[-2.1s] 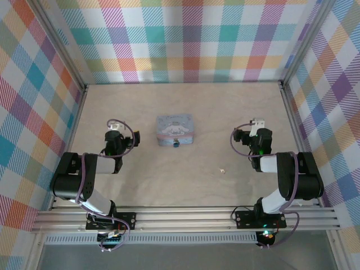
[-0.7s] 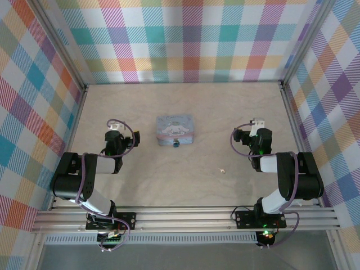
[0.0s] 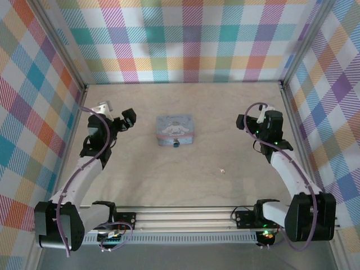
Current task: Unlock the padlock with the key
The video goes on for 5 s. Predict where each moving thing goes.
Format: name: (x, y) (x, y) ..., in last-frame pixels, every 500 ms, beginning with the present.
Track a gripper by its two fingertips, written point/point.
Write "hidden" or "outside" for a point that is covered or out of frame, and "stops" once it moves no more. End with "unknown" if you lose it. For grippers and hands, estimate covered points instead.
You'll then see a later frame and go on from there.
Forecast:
robot's left gripper: (112, 116)/(130, 110) (148, 131)/(161, 124) (157, 134)/(171, 128) (156, 134)/(170, 128) (156, 134)/(170, 128) (157, 135)/(170, 129) (156, 135)/(170, 129) (157, 135)/(170, 129) (157, 136)/(171, 130) (166, 136)/(177, 127) (186, 135)/(189, 121)
robot's right gripper: (241, 117)/(260, 121) (233, 140)/(247, 146) (223, 162)/(235, 167) (220, 171)/(230, 175) (219, 171)/(226, 174) (220, 171)/(226, 174) (222, 173)/(226, 174) (223, 172)/(224, 173) (222, 167)/(222, 167) (214, 151)/(214, 151) (205, 140)/(205, 140)

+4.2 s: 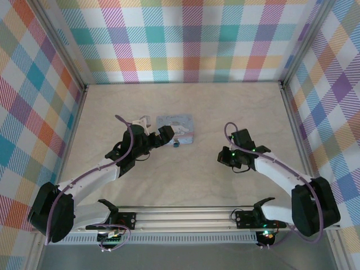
robot's left gripper: (159, 136)/(173, 130) (175, 136)/(181, 123) (190, 131)/(193, 117) (201, 129)/(203, 117) (201, 129)/(204, 117) (202, 129)/(204, 119) (202, 129)/(204, 122) (202, 127)/(203, 125) (203, 127)/(203, 126) (202, 128)/(202, 128) (198, 124)/(198, 124)
robot's right gripper: (218, 159)/(219, 159) (210, 145)/(210, 145) (201, 139)/(201, 139) (194, 136)/(194, 136) (196, 135)/(196, 135) (198, 136)/(198, 136) (198, 135)/(198, 135) (199, 134)/(200, 134) (201, 137)/(201, 137) (205, 135)/(206, 136) (207, 130)/(209, 134)

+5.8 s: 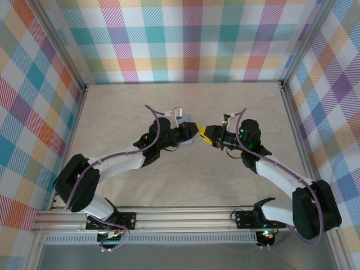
robot's right gripper: (200, 131)/(201, 134) (200, 131)/(201, 133) (199, 131)/(200, 133) (199, 132)/(199, 132) (200, 135)/(200, 135) (200, 136)/(200, 136) (201, 136)/(201, 137) (201, 137)/(201, 137) (202, 138)/(202, 138) (203, 138)/(204, 139) (205, 136)/(207, 139)

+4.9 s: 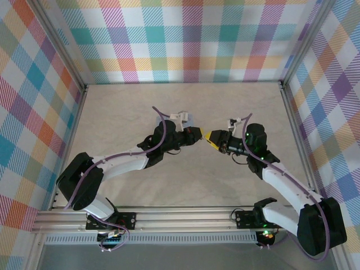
small blue padlock: hidden hidden hidden hidden hidden hidden hidden (177, 144) (179, 146) (182, 149) (184, 151)
light blue tin box: (175, 130) (175, 130) (175, 130) (175, 130) (175, 130) (175, 130) (175, 130) (176, 130) (181, 133) (188, 136) (192, 138)
robot's left gripper: (203, 131)/(203, 131) (206, 130)/(206, 130) (207, 130)/(207, 130) (208, 129)/(208, 129) (202, 130)/(207, 129) (171, 132)/(184, 129) (147, 138)/(164, 134) (145, 139)/(163, 135) (151, 142)/(169, 140) (168, 151)/(182, 153) (171, 150)/(187, 158)
robot's right gripper: (206, 136)/(208, 139) (205, 137)/(207, 139) (205, 136)/(205, 137) (205, 136)/(205, 136) (206, 140)/(206, 140) (205, 137)/(205, 137) (187, 128)/(187, 128) (182, 127)/(183, 127) (187, 132)/(187, 132) (193, 140)/(193, 140) (195, 141)/(195, 141)

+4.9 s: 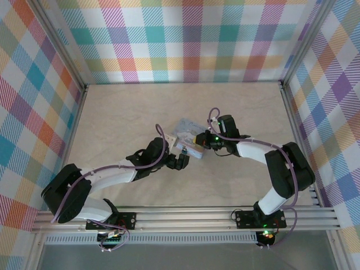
robot's left gripper: (170, 150)/(187, 157) (174, 156)/(187, 164) (179, 151)/(190, 157) (183, 150)/(190, 154) (184, 150)/(191, 153) (187, 152)/(193, 155) (186, 151)/(192, 154) (187, 151)/(191, 153) (188, 153)/(192, 154) (191, 153)/(195, 153) (193, 154)/(196, 153)
robot's right gripper: (195, 141)/(195, 141) (195, 141)/(195, 141) (196, 141)/(196, 141) (196, 141)/(196, 142) (196, 141)/(196, 141) (196, 141)/(196, 141) (196, 141)/(196, 142) (196, 141)/(196, 141) (201, 142)/(201, 142) (204, 155)/(204, 155) (205, 160)/(205, 160)

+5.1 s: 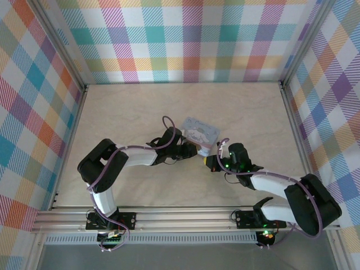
robot's right gripper: (205, 160)/(205, 160) (204, 159)/(204, 159) (202, 157)/(203, 157) (202, 156)/(202, 156) (202, 155)/(202, 155) (201, 156)/(201, 156) (202, 155)/(202, 155) (201, 154)/(201, 154) (201, 153)/(201, 153) (200, 152)/(200, 152) (200, 149)/(200, 149)

